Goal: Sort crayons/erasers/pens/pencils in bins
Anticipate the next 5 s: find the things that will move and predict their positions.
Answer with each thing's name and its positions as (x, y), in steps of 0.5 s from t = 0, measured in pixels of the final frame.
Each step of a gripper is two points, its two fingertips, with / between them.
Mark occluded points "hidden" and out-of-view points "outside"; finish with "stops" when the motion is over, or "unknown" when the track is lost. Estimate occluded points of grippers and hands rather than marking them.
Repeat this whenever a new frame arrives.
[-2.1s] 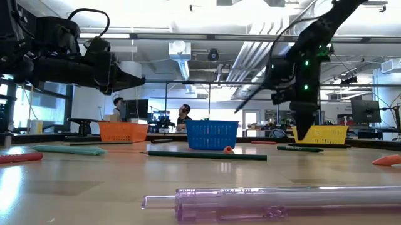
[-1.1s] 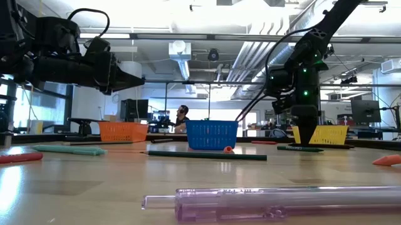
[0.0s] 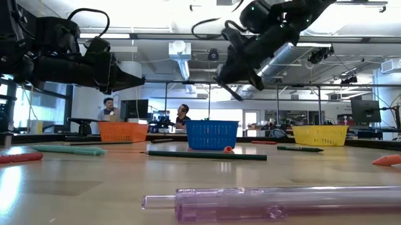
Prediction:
black pen: (228, 89) (217, 111) (210, 127) (211, 132) stops
robot's left gripper: (145, 83)/(145, 83) (145, 83)/(145, 83) (144, 83)/(144, 83) (144, 83)/(144, 83) (144, 83)/(144, 83) (147, 83)/(147, 83) (163, 94)/(163, 94) (141, 92)/(141, 92) (116, 102)/(116, 102) (111, 121)/(112, 121) (95, 136)/(98, 136)
robot's right gripper: (216, 82)/(218, 84) (204, 107)/(206, 109) (204, 122)/(206, 124) (203, 121)/(208, 125) (210, 90)/(210, 90) (233, 77)/(233, 77) (256, 80)/(256, 80) (260, 75)/(260, 75) (260, 78)/(260, 78) stops

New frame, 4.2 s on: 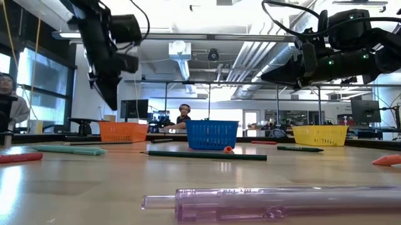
dark green pencil: (98, 143) (98, 143) (98, 143) (98, 143) (100, 143) (108, 137) (118, 129) (134, 108) (152, 84) (170, 61) (175, 52)
robot's left gripper: (114, 111)/(114, 110) (103, 127)/(105, 127) (94, 140)/(97, 139) (91, 146)/(92, 146) (93, 145)/(93, 145) (103, 137)/(103, 137) (112, 129)/(112, 129) (127, 106)/(127, 107) (147, 80)/(147, 80) (160, 62)/(160, 62) (164, 53)/(164, 54)
robot's right gripper: (260, 78)/(260, 78) (260, 79)/(260, 79) (260, 79)/(260, 79) (260, 79)/(260, 79) (260, 79)/(260, 79) (260, 79)/(260, 79) (255, 78)/(255, 78) (244, 76)/(244, 76) (225, 65)/(225, 71) (195, 49)/(196, 67) (189, 46)/(189, 65)

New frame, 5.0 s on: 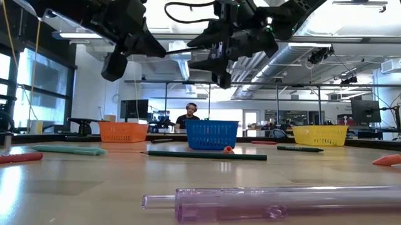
dark green pencil: (175, 52) (177, 51) (176, 50) (195, 61) (239, 85) (283, 109) (305, 120) (309, 121) (309, 121) (314, 126) (319, 130)
robot's left gripper: (165, 53)/(165, 53) (168, 50)/(167, 51) (170, 45)/(168, 52) (165, 18)/(166, 26) (154, 38)/(156, 37) (156, 49)/(157, 48) stops
robot's right gripper: (189, 46)/(189, 65) (189, 49)/(189, 56) (188, 53)/(188, 54) (194, 81)/(194, 82) (232, 114)/(232, 114) (286, 113)/(287, 112) (308, 119)/(308, 118) (308, 120)/(308, 120) (307, 119)/(307, 119) (316, 123)/(316, 123) (323, 126)/(323, 126)

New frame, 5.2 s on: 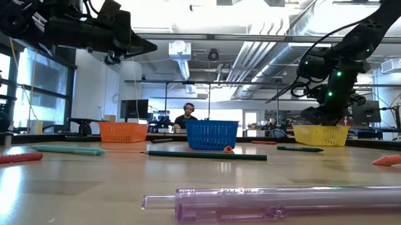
yellow plastic basket: (321, 136) (322, 135) (323, 135) (322, 136) (322, 136) (322, 136) (319, 135) (316, 135) stops
robot's right gripper: (326, 131)/(326, 131) (325, 133)/(328, 132) (324, 133)/(329, 131) (312, 118)/(317, 116) (303, 115)/(303, 115) (300, 123)/(307, 123) (301, 132)/(304, 132) (300, 131)/(301, 131) (297, 131)/(299, 131) (294, 131)/(302, 131) (292, 130)/(304, 130)

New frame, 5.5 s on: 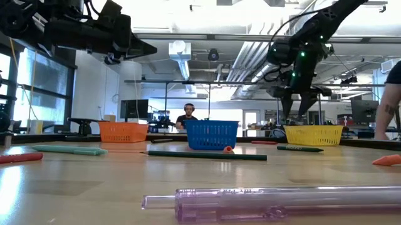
red crayon: (264, 142) (264, 142) (264, 142) (264, 142) (264, 142) (264, 142) (264, 142) (264, 142) (264, 139) (262, 131) (256, 118)
robot's right gripper: (286, 117)/(299, 117) (273, 107)/(275, 107) (260, 89)/(260, 89) (278, 114)/(279, 114) (278, 108)/(284, 109) (266, 126)/(271, 125) (265, 137)/(269, 136) (269, 142)/(272, 142) (271, 145)/(274, 145) (271, 144)/(271, 144) (262, 117)/(262, 117)

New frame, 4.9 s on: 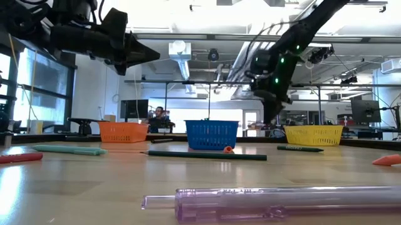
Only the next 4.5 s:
red crayon: (261, 124) (242, 89) (235, 57) (234, 37) (234, 29) (234, 28) (235, 26) (227, 22) (168, 67) (133, 113)
robot's left gripper: (160, 56)/(160, 56) (160, 54)/(160, 53) (195, 38)/(195, 35) (222, 22)/(223, 11) (232, 15)/(234, 4) (233, 11)/(234, 7) (233, 9)/(233, 9) (226, 8)/(226, 8) (175, 58)/(175, 58) (144, 106)/(144, 106)
robot's right gripper: (265, 123)/(266, 123) (245, 102)/(246, 103) (233, 54)/(233, 55) (233, 37)/(233, 38) (233, 33)/(233, 34) (234, 33)/(233, 34) (234, 32)/(233, 35) (233, 39)/(232, 47) (232, 50)/(232, 54) (232, 54)/(232, 54)

